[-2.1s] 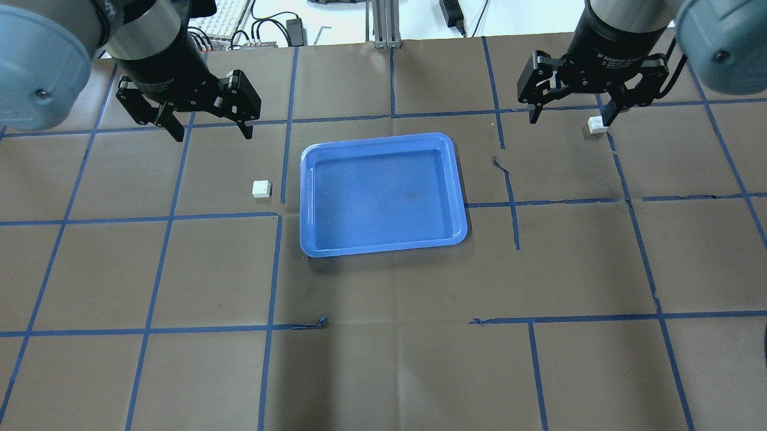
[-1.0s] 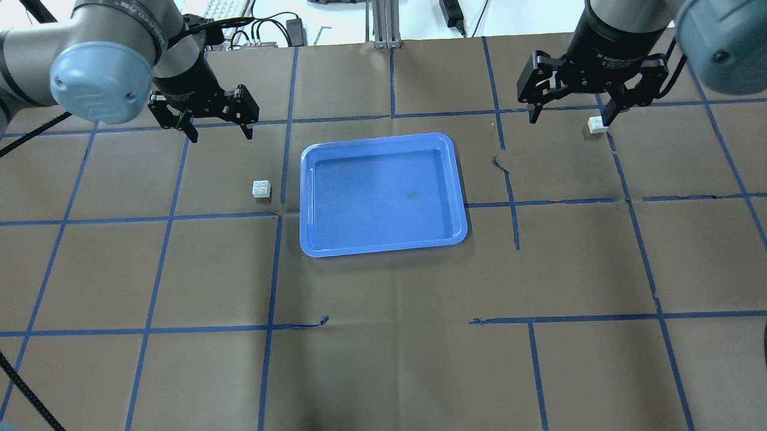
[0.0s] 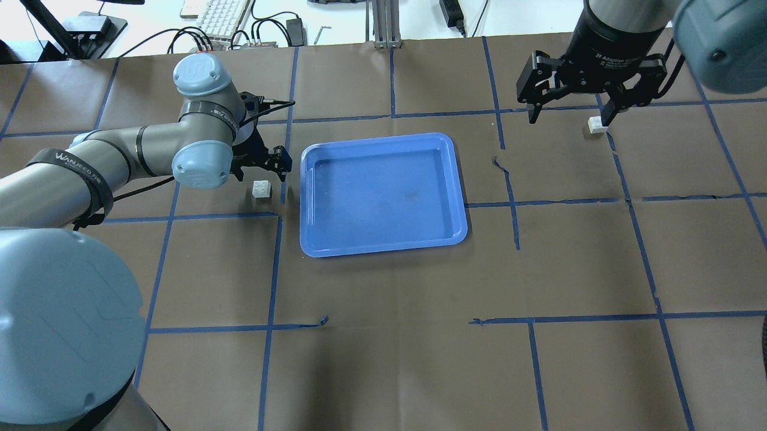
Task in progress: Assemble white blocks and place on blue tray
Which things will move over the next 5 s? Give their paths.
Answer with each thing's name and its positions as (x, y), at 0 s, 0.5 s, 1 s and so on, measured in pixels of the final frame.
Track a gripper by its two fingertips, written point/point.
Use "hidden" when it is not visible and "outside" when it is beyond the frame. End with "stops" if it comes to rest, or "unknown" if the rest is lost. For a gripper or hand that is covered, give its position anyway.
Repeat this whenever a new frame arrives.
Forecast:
white studded block: (261, 189) (262, 189) (267, 185) (282, 167) (333, 180) (346, 188) hidden hidden hidden (374, 205) (374, 205)
robot's left gripper: (243, 177)/(281, 177) (248, 184)/(278, 184) (256, 187)/(271, 187) (272, 164)/(287, 167) (335, 173)/(346, 184) (358, 180)/(362, 194) (371, 189)/(373, 204) (375, 197)/(377, 212) (374, 183)/(378, 213) (336, 162)/(343, 201) (270, 165)/(284, 210)
robot's right gripper: (533, 119)/(600, 122) (536, 119)/(601, 117) (561, 125)/(615, 105) (621, 126)/(646, 88) (657, 120)/(649, 76) (653, 103)/(639, 65) (636, 112)/(623, 80) (621, 129)/(609, 98) (609, 136)/(600, 105) (603, 141)/(594, 110) (602, 140)/(595, 113)

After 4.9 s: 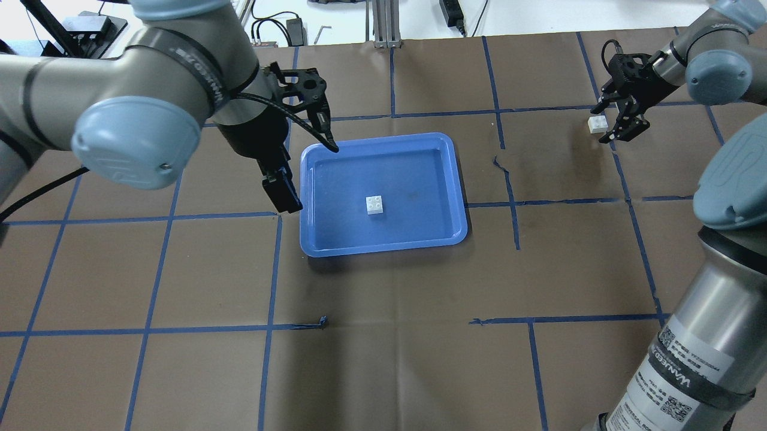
white studded block: (597, 125) (597, 125) (601, 113) (548, 116) (487, 123) (423, 147) (397, 175) (396, 191) (389, 199) stops
robot's left gripper: (285, 164)/(296, 208) (243, 163)/(270, 204) (213, 156)/(269, 172) (188, 157)/(253, 156) (176, 156)/(241, 151) (175, 156)/(240, 150) (175, 155)/(240, 149) (173, 157)/(239, 151) (168, 159)/(234, 153) (164, 156)/(230, 149) (163, 156)/(229, 149)
robot's right gripper: (602, 142)/(594, 113) (600, 132)/(596, 118) (602, 121)/(599, 109) (568, 110)/(565, 97) (486, 131)/(483, 118) (419, 155)/(418, 142) (396, 183)/(396, 169) (395, 198)/(395, 185) (389, 207)/(389, 193) stops

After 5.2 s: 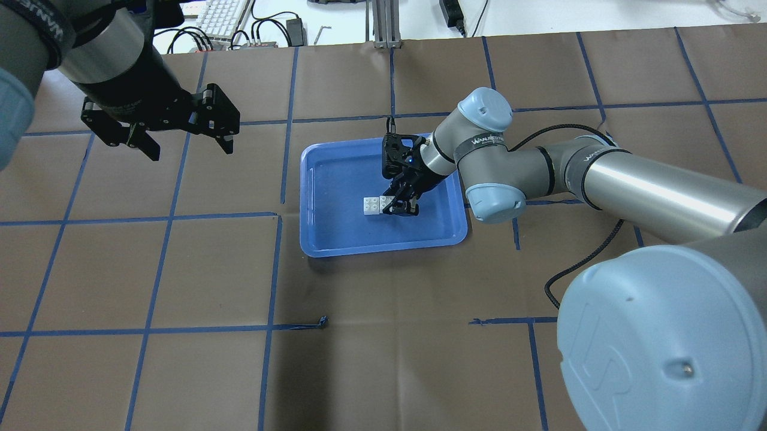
robot's right gripper: (386, 212)/(386, 198) (386, 212)/(386, 199) (385, 212)/(386, 199) (385, 213)/(385, 198) (385, 214)/(385, 197) (385, 216)/(386, 194) (387, 211)/(390, 176) (404, 176)/(416, 141) (441, 147)/(468, 117) (504, 128)/(544, 105) (544, 109)/(601, 95)

